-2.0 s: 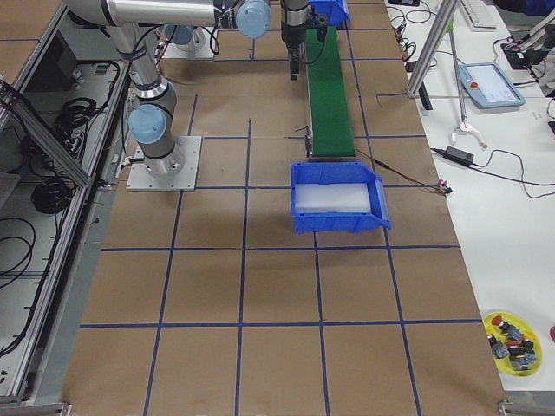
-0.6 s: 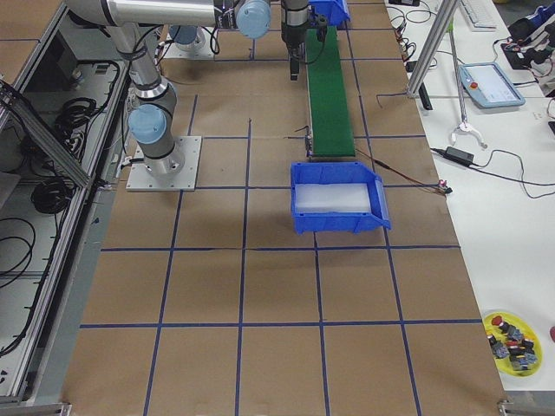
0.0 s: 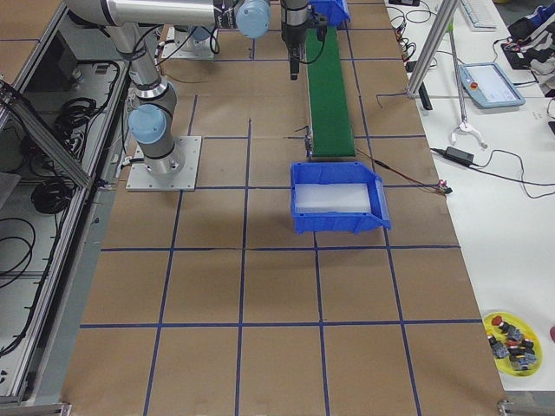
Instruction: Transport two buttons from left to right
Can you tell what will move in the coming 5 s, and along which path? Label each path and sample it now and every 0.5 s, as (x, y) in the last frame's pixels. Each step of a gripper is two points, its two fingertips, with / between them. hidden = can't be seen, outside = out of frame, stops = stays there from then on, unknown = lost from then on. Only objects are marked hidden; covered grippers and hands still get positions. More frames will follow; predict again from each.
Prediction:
robot's left gripper: outside outside outside outside/(299, 0) (298, 4)/(299, 12) (297, 9)/(297, 17) (297, 11)/(297, 17) (299, 7)/(299, 11) outside outside outside

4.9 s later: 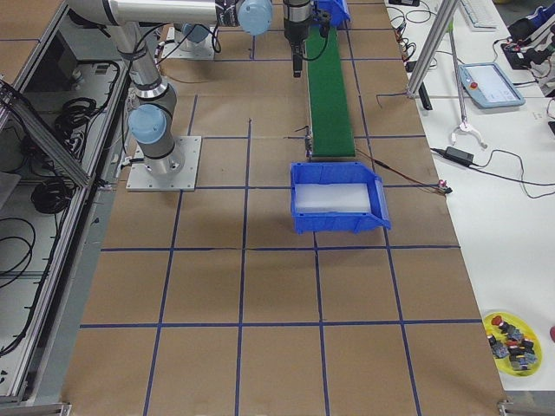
yellow-capped push button: hidden hidden hidden hidden (323, 42) (323, 43) (324, 47) (324, 51) (324, 54) (325, 57) (325, 60)
robot's left gripper: outside (311, 8)/(311, 12) (316, 31)/(316, 36) (319, 38)/(319, 42) (318, 32)/(319, 42) (319, 8)/(320, 18) outside/(320, 0) outside outside outside/(318, 1) (317, 3)/(318, 11)

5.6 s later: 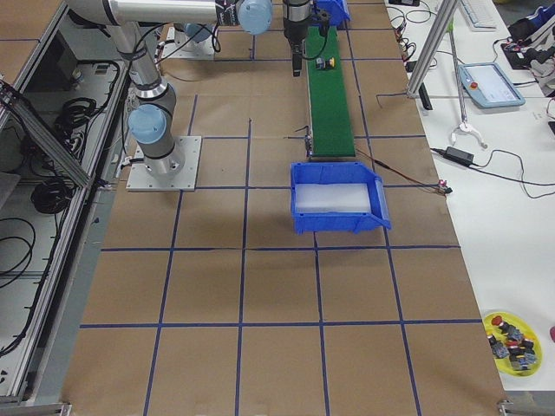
yellow-capped push button: (325, 63) (326, 67) (326, 70) (327, 74) (327, 78) (328, 81) (328, 84) (329, 88) (329, 91) (329, 95) (330, 98)
red-capped push button: hidden hidden hidden hidden hidden hidden hidden (323, 21) (323, 25) (323, 30) (323, 34)
robot's left gripper: (316, 8)/(317, 16) (317, 10)/(318, 14) outside outside outside (318, 1)/(318, 6) (318, 13)/(318, 18) (317, 22)/(317, 27) (319, 30)/(319, 35) (321, 31)/(321, 36) (320, 11)/(321, 21)

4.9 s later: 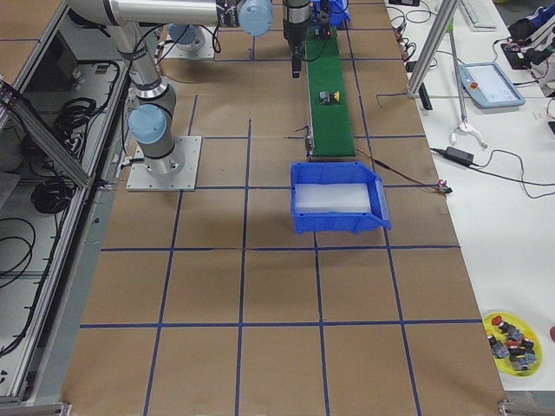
yellow-capped push button: (330, 97) (330, 102) (331, 106) (331, 109) (332, 113) (333, 118) (334, 123) (339, 125) (345, 125) (337, 150) (328, 175)
robot's left gripper: (322, 19)/(323, 27) outside/(313, 4) outside outside stops
robot's right gripper: (295, 60)/(296, 77) (302, 63)/(303, 80) (326, 71)/(329, 88) (332, 84)/(333, 102) (332, 95)/(333, 113) (331, 106)/(332, 123) (331, 117)/(332, 127) (335, 120)/(337, 126) (343, 130)/(346, 137) (332, 169)/(335, 178) (323, 186)/(326, 195)

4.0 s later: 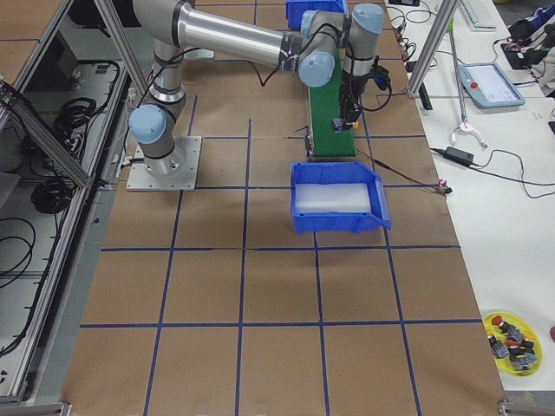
yellow-capped push button: (345, 125) (337, 150) (328, 175) (320, 197) (316, 201) stops
red-capped push button: hidden hidden hidden (327, 68) (328, 72) (328, 76) hidden hidden (330, 88) (330, 91) (331, 95)
robot's right gripper: (343, 130)/(346, 137) (332, 169)/(335, 178) (323, 186)/(326, 195) (317, 195)/(319, 204) (314, 197)/(317, 207) (319, 186)/(325, 206) (342, 151)/(348, 171) (348, 94)/(349, 115) (335, 67)/(334, 86) (324, 74)/(322, 92) (323, 80)/(321, 98)

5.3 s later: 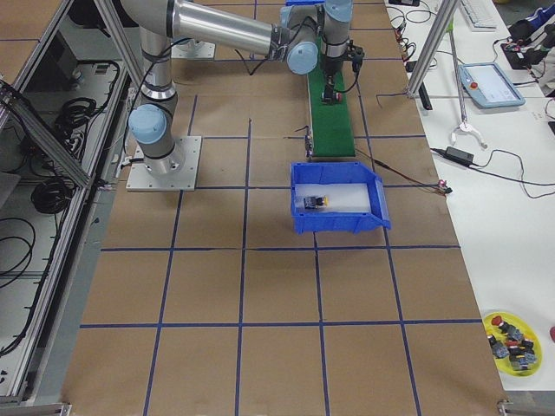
red-capped push button: (331, 97) (332, 101) (333, 106) (334, 109) (337, 112) (343, 117) (344, 151) (346, 171) (348, 186) (349, 199) (349, 202)
robot's right gripper: (331, 86)/(329, 104) (333, 92)/(333, 109) (334, 95)/(335, 112) (329, 104)/(330, 117) (329, 112)/(329, 119) (337, 112)/(338, 120) (335, 141)/(337, 150) (342, 176)/(345, 185) (344, 190)/(347, 200) (342, 197)/(345, 207) (342, 197)/(345, 208)

